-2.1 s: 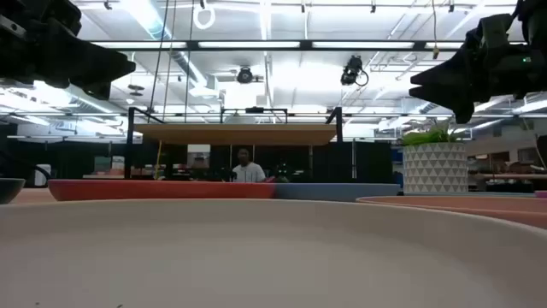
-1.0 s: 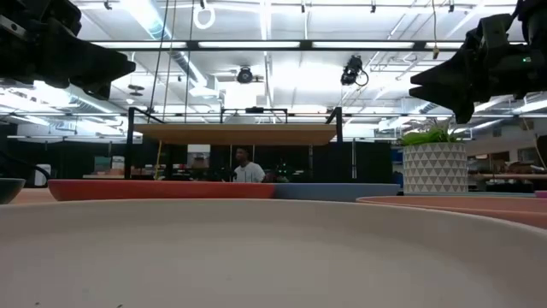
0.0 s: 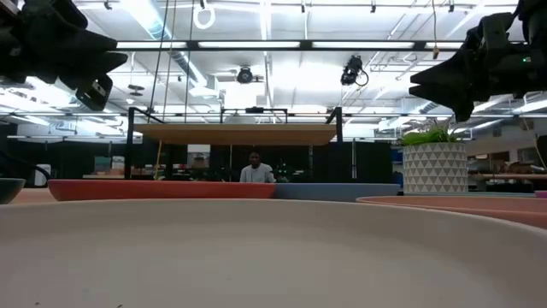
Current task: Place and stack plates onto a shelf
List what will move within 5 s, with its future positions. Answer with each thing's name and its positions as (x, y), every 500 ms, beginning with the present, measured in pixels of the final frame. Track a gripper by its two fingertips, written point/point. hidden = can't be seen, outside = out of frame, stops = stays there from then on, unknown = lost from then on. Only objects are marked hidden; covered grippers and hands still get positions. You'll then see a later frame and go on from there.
blue plate: (330, 193) (330, 193) (330, 193) (330, 193) (330, 193) (331, 193) (332, 193) (325, 169) (306, 110) (279, 94) (280, 104)
robot's left gripper: (126, 60)/(117, 49) outside (106, 0)/outside (139, 73)/(133, 68) (137, 90)/(131, 85) (144, 73)/(140, 69) (144, 73)/(140, 70) (145, 68)/(141, 64) (146, 64)/(142, 62) (143, 88)/(139, 85) (141, 92)/(137, 89)
robot's right gripper: (408, 82)/(407, 92) (409, 61)/(407, 73) (405, 72)/(402, 86) (358, 99)/(359, 107) (331, 150)/(327, 151) (332, 172)/(324, 168) (349, 201)/(340, 194) (347, 191)/(347, 191) (329, 92)/(328, 92) (284, 76)/(283, 75) (288, 105)/(288, 105)

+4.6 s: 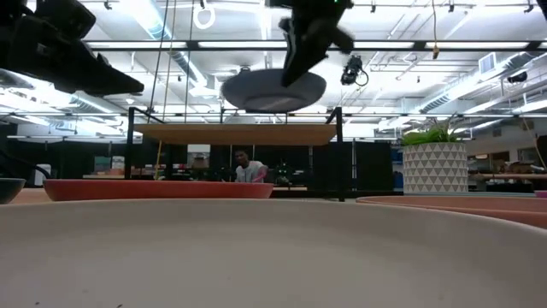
blue plate: (273, 91) (282, 107) (283, 114) stops
light green plate: (470, 199) (470, 199) (470, 199) (470, 199) (470, 199) (470, 199) (458, 178) (398, 105) (288, 55) (240, 54) (210, 61)
robot's left gripper: (143, 88)/(139, 86) (140, 93)/(136, 90) (140, 93)/(136, 90) (142, 93)/(139, 91) (144, 89)/(141, 86) (144, 89)/(141, 87) (144, 89)/(141, 87) (143, 90)/(140, 87) (137, 88)/(132, 83) (138, 70)/(133, 63) (136, 48)/(132, 44)
robot's right gripper: (284, 85)/(283, 85) (287, 106)/(286, 105) (284, 84)/(283, 82) (322, 129)/(317, 127) (410, 180)/(413, 177) (450, 199)/(454, 193) (460, 204)/(460, 204) (398, 102)/(398, 101) (289, 54)/(289, 53) (230, 54)/(229, 54) (218, 81)/(218, 80)

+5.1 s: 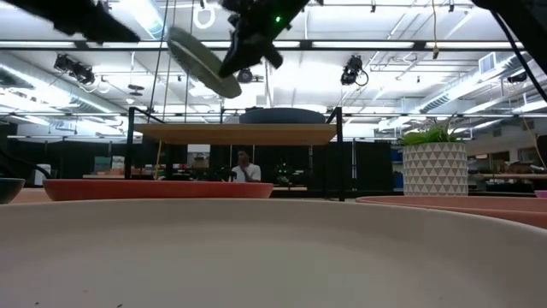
light green plate: (203, 62) (219, 69) (224, 69) (226, 65) (227, 58) (203, 78) (198, 102) (200, 108) (202, 110) (204, 115) (205, 120)
robot's left gripper: (142, 40)/(139, 37) (178, 26)/(175, 46) (194, 33)/(186, 55) (192, 42)/(188, 51) (192, 42)/(188, 52) (173, 65)/(171, 74) (174, 93)/(169, 99) (182, 100)/(177, 106) (179, 100)/(175, 106) (179, 100)/(171, 113) (175, 80)/(167, 87)
robot's right gripper: (220, 73)/(220, 73) (248, 78)/(247, 77) (250, 75)/(249, 74) (250, 72)/(249, 71) (251, 48)/(245, 43) outside outside outside outside outside (307, 9)/(305, 12)

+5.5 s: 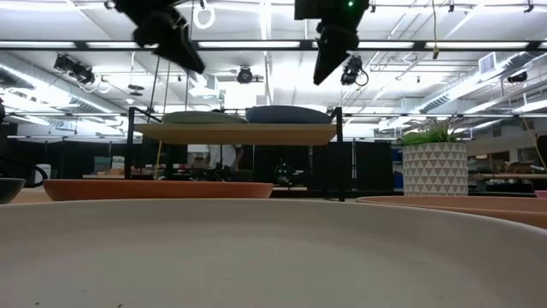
robot's left gripper: (206, 68)/(205, 72) (194, 46)/(194, 47) (174, 34)/(174, 34) (173, 37)/(172, 36) (155, 47)/(146, 39) (129, 52)/(105, 38) (147, 72)/(125, 68) (114, 120)/(83, 120) (138, 117)/(116, 120) (165, 104)/(148, 112) (168, 106)/(153, 115)
robot's right gripper: (315, 84)/(315, 80) (275, 99)/(278, 96) (254, 116)/(257, 114) (241, 108)/(243, 107) (263, 74)/(263, 78) (272, 63)/(269, 72) (297, 93)/(292, 97) (349, 97)/(343, 106) (507, 108)/(505, 116) outside outside

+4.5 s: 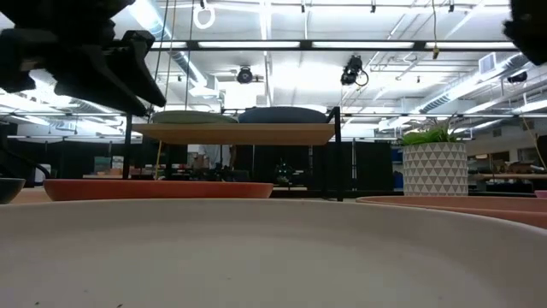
magenta plate: (544, 197) (544, 197) (476, 145) (407, 94) (329, 77) (280, 89) (281, 107) (281, 113) stops
robot's left gripper: (165, 104)/(148, 112) (168, 106)/(153, 115) (161, 109)/(143, 119) (166, 71)/(149, 76) (151, 86)/(125, 85) (158, 88)/(137, 87) (160, 88)/(140, 87) (160, 88)/(140, 88) (162, 92)/(142, 94) (179, 84)/(161, 86) (229, 29)/(217, 27)
robot's right gripper: outside outside outside (530, 96)/(527, 96) (334, 63)/(333, 63) (298, 96)/(298, 96) (295, 107)/(295, 106) (296, 107)/(294, 104) (299, 79)/(298, 77) (318, 78)/(318, 79) (323, 84)/(325, 86)

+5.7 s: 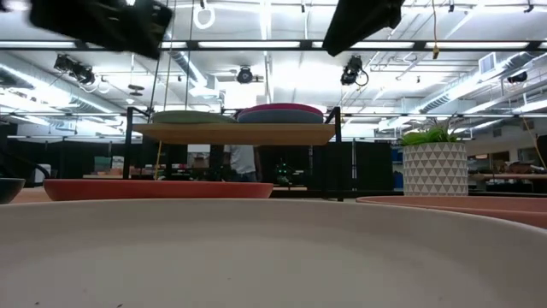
red plate: (158, 191) (158, 191) (158, 191) (161, 191) (161, 191) (161, 191) (161, 191) (159, 191) (172, 159) (194, 105) (216, 52)
dark green dish: (3, 191) (3, 191) (8, 191) (14, 192) (10, 191) stops
robot's left gripper: (155, 57)/(121, 50) (7, 126)/outside (55, 166)/outside (63, 171)/outside (16, 173)/outside (50, 163)/outside (86, 172)/(40, 183) (80, 193)/(37, 208) (88, 194)/(64, 203) (84, 187)/(84, 187) (124, 58)/(123, 58)
robot's right gripper: (326, 53)/(330, 57) (312, 48)/(318, 54) (309, 51)/(315, 56) (308, 48)/(314, 53) (308, 43)/(314, 49) (309, 40)/(314, 46) (306, 42)/(311, 46) (304, 39)/(310, 44) (302, 37)/(308, 43) (304, 37)/(309, 42) (348, 47)/(352, 50)

